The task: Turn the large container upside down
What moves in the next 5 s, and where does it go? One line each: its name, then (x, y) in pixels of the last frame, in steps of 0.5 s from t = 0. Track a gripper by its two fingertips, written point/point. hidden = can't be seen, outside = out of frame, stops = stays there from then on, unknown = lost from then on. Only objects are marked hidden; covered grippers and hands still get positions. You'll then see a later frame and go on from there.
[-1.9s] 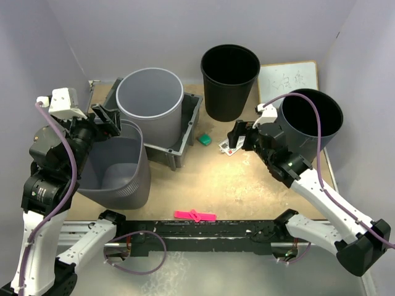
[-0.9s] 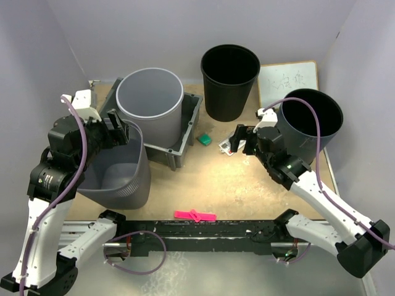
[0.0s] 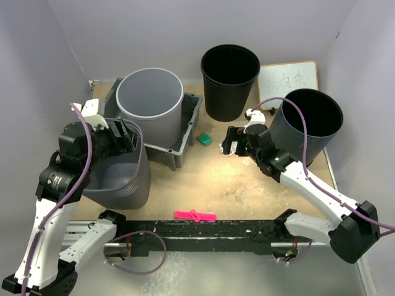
gray slotted square bin: (106, 164) (106, 164) (106, 164) (106, 164) (101, 164) (123, 162) (139, 167) (131, 151) (141, 146) (184, 159) (203, 174)
light gray round bin: (151, 107) (151, 107) (151, 107) (151, 107) (151, 107) (151, 107) (151, 106) (154, 97) (155, 92) stops
gray plastic crate: (148, 122) (148, 122) (148, 122) (148, 122) (148, 122) (148, 122) (148, 121) (147, 113) (146, 109) stops
robot's left gripper: (119, 136)/(138, 134) (124, 141)/(141, 138) (127, 141)/(144, 139) (141, 143)/(153, 143) (139, 141)/(141, 141) (130, 134)/(132, 134) (161, 143)/(162, 143) (150, 122)/(151, 122) (151, 114)/(152, 114) (181, 127)/(182, 127) (181, 143)/(182, 143)
robot's right gripper: (224, 143)/(245, 143) (222, 143)/(243, 143) (221, 144)/(242, 145) (220, 142)/(241, 142) (221, 142)/(242, 143) (221, 142)/(242, 143) (219, 145)/(240, 145) (213, 151)/(232, 150) (215, 150)/(234, 150) (245, 123)/(269, 125) (248, 137)/(273, 138)

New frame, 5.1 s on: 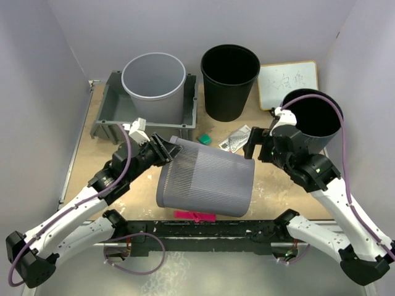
gray slotted square bin: (205, 178) (208, 178) (204, 173) (200, 169) (205, 171) (225, 183) (223, 184) (210, 181) (194, 175) (181, 168) (180, 166)
pink plastic strip: (195, 216) (195, 216) (195, 216) (195, 216) (194, 216) (193, 217) (183, 217) (178, 217) (170, 217) (167, 215) (166, 215)
robot's left gripper: (176, 148)/(182, 146) (165, 142)/(179, 141) (156, 153)/(168, 153) (163, 155)/(168, 155) (163, 149)/(168, 148) (175, 161)/(179, 160) (173, 160)/(180, 159) (158, 143)/(167, 143) (150, 133)/(160, 132) (142, 98)/(153, 96) (216, 101)/(228, 105)
robot's right gripper: (245, 146)/(269, 148) (239, 175)/(257, 180) (234, 173)/(249, 180) (230, 171)/(244, 175) (229, 159)/(243, 159) (224, 140)/(234, 133) (224, 140)/(239, 135) (257, 170)/(278, 170) (215, 154)/(226, 155) (222, 119)/(243, 119) (285, 101)/(313, 106)

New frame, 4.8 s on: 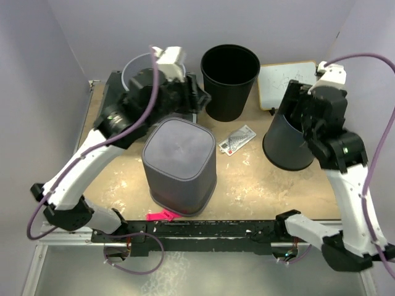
gray slotted square bin: (180, 166) (180, 166) (170, 164) (156, 160) (146, 158) stops
dark blue round bin: (302, 129) (300, 130) (295, 137) (288, 146) (258, 144) (241, 146) (237, 152) (236, 154) (243, 153) (249, 152) (249, 152)
robot's left gripper: (197, 94)/(209, 96) (216, 110)/(228, 113) (239, 130)/(250, 136) (213, 150)/(224, 155) (187, 133)/(199, 135) (189, 132)/(204, 134) (200, 139)/(215, 142) (204, 131)/(218, 137) (207, 132)/(216, 136) (218, 136)/(219, 136) (223, 110)/(227, 112)
robot's right gripper: (286, 98)/(316, 104) (273, 117)/(285, 118) (284, 120)/(284, 120) (288, 126)/(288, 126) (260, 123)/(260, 123) (259, 129)/(259, 129) (270, 148)/(274, 150) (267, 160)/(283, 167) (267, 160)/(282, 168) stops

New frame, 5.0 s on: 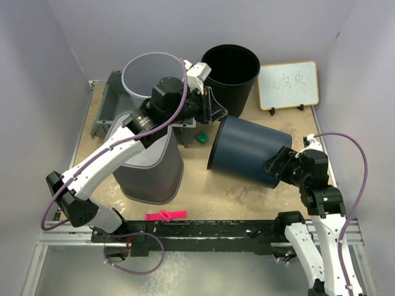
dark blue round bin: (249, 152) (249, 152) (251, 151) (242, 146) (239, 151) (253, 162) (258, 149) (258, 146) (257, 146) (265, 146) (278, 145)
robot's left gripper: (224, 110)/(227, 111) (218, 126)/(231, 127) (228, 130)/(229, 129) (227, 123)/(228, 123) (228, 122)/(229, 123) (272, 156)/(273, 157) (278, 156)/(282, 160) (244, 133)/(255, 142) (170, 120)/(189, 123) (136, 122)/(154, 120) (171, 128)/(190, 130)
robot's right gripper: (265, 162)/(282, 170) (264, 163)/(281, 170) (265, 163)/(282, 171) (266, 161)/(284, 169) (270, 160)/(290, 171) (303, 159)/(320, 177) (311, 160)/(329, 178) (283, 131)/(307, 137) (210, 121)/(228, 113) (195, 141)/(216, 132) (222, 138)/(246, 131)

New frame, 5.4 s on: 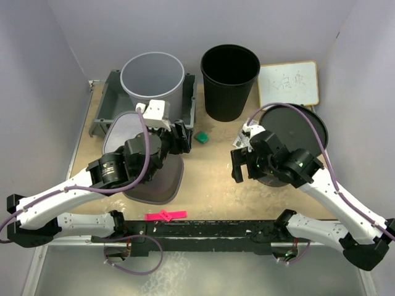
dark blue round bin: (289, 144) (292, 140) (299, 135) (307, 131) (310, 129) stops
black ribbed bin: (229, 82) (229, 82) (229, 82) (229, 82) (229, 82) (229, 82) (230, 83) (239, 88) (243, 139) (232, 167) (231, 171)
robot's left gripper: (173, 125)/(192, 128) (176, 126)/(194, 128) (176, 127)/(195, 130) (178, 128)/(196, 131) (180, 130)/(197, 134) (164, 123)/(182, 125) (168, 125)/(186, 127) (175, 125)/(193, 128) (180, 125)/(197, 127) (208, 132)/(225, 136) (198, 132)/(216, 135)
robot's right gripper: (233, 173)/(256, 167) (256, 151)/(281, 153) (250, 148)/(274, 151) (261, 144)/(285, 147) (245, 125)/(268, 128) (210, 85)/(230, 76) (210, 91)/(214, 88) (228, 85)/(229, 84) (246, 142)/(246, 142) (251, 159)/(251, 159) (255, 165)/(266, 172)

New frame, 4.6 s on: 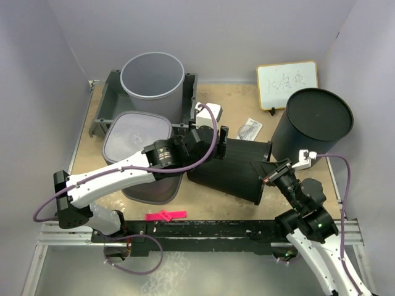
black ribbed bin: (230, 170) (232, 172) (232, 173) (233, 173) (234, 172) (233, 167) (232, 152) (235, 144) (239, 147) (240, 145) (238, 133)
robot's left gripper: (208, 137)/(225, 141) (197, 135)/(215, 138) (194, 138)/(212, 140) (195, 144)/(213, 146) (201, 147)/(216, 148) (202, 142)/(216, 142) (213, 121)/(226, 120) (237, 124)/(246, 123) (229, 125)/(241, 126) (204, 120)/(218, 124) (199, 129)/(214, 133)
robot's right gripper: (252, 161)/(252, 161) (257, 166)/(269, 174) (263, 171)/(268, 175) (263, 171)/(263, 171) (264, 171)/(265, 171) (263, 167)/(264, 168) (252, 164)/(254, 169) (240, 175)/(246, 186) (245, 181)/(255, 192) (236, 172)/(245, 176) (237, 142)/(247, 149)

